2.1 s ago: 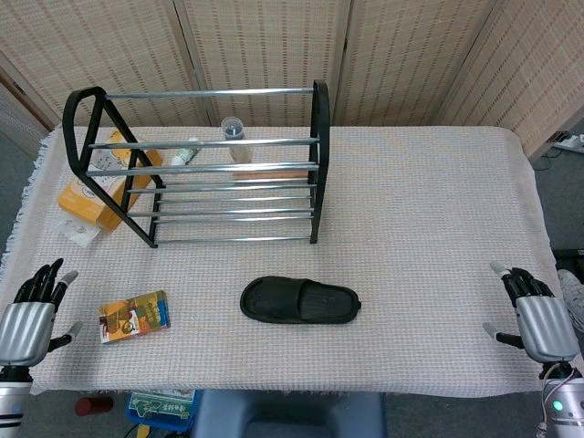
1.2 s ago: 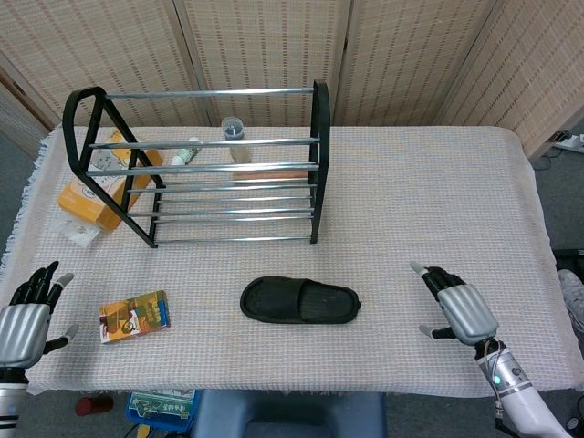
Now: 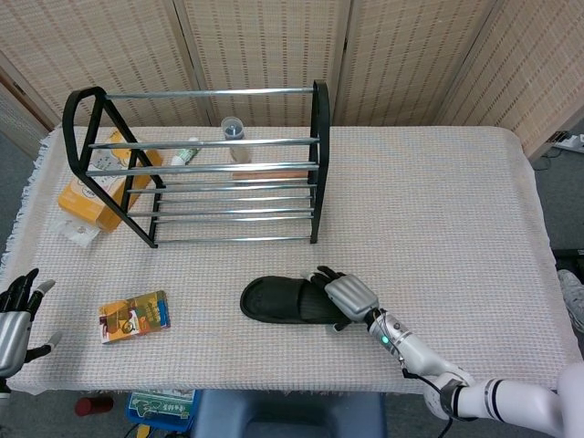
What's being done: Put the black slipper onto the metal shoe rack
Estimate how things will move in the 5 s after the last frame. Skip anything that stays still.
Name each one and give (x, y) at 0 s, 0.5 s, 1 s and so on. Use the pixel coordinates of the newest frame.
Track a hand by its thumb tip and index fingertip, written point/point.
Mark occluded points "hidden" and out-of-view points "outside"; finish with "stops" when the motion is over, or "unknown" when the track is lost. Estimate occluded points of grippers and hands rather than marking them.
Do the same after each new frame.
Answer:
black slipper: (300, 300) (285, 293) (257, 285) (236, 283) (233, 293) (234, 300) stops
left robot hand: (60, 334)/(53, 282) (59, 334)/(51, 282) (57, 335)/(49, 283) (57, 337)/(49, 285) (60, 336)/(53, 284) (71, 331)/(67, 278) (119, 328)/(127, 277) (180, 330)/(205, 282) (221, 332)/(251, 285) (243, 328)/(273, 285) (259, 326)/(287, 287)
right robot hand: (327, 328)/(305, 275) (311, 320)/(291, 271) (281, 312)/(266, 263) (254, 308)/(243, 257) (252, 318)/(238, 261) (256, 330)/(240, 270) (303, 316)/(290, 251) (371, 299)/(365, 229) (405, 301)/(408, 228) (414, 300)/(419, 228) (423, 299)/(431, 226)

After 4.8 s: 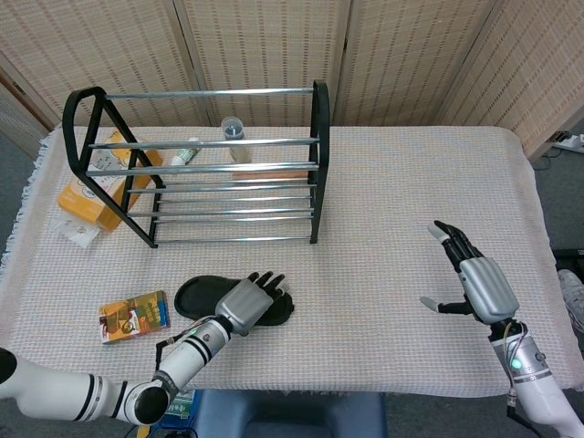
black slipper: (234, 300) (234, 300) (233, 303) (233, 304) (234, 303) (239, 296) (242, 272) (241, 252) (239, 238) (234, 223) (226, 216)
left robot hand: (257, 327)/(287, 287) (261, 324)/(287, 289) (257, 336)/(285, 309) (256, 334)/(283, 301) (256, 332)/(282, 305) (260, 329)/(288, 304) (261, 315)/(290, 299) (259, 301)/(288, 290) (257, 288)/(283, 277) (254, 275)/(279, 263) (251, 266)/(274, 250)
right robot hand: (422, 299)/(429, 226) (426, 298)/(436, 226) (429, 298)/(439, 227) (430, 299)/(441, 227) (432, 300)/(443, 228) (430, 299)/(442, 228) (433, 300)/(445, 228) (436, 301)/(449, 229) stops

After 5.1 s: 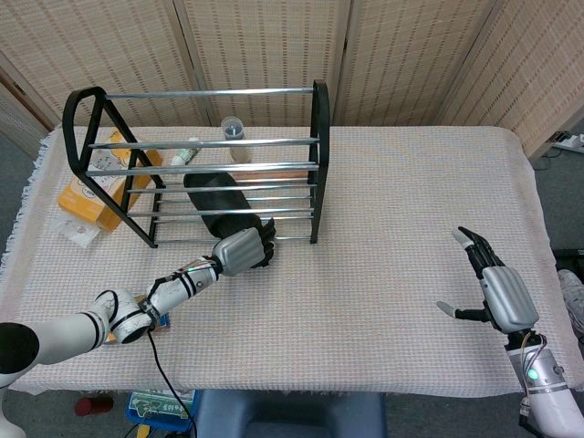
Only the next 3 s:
black slipper: (225, 215) (237, 218) (237, 218) (235, 218) (231, 218) stops
left robot hand: (250, 265)/(273, 248) (253, 270)/(279, 247) (256, 274)/(282, 255) (253, 270)/(277, 252) (243, 266)/(266, 245) (240, 275)/(265, 254) (215, 292)/(236, 268)
right robot hand: (438, 303)/(454, 231) (436, 304)/(451, 232) (438, 304)/(452, 233) (439, 304)/(453, 233) (436, 305)/(450, 233) (440, 304)/(454, 232) (454, 300)/(471, 228)

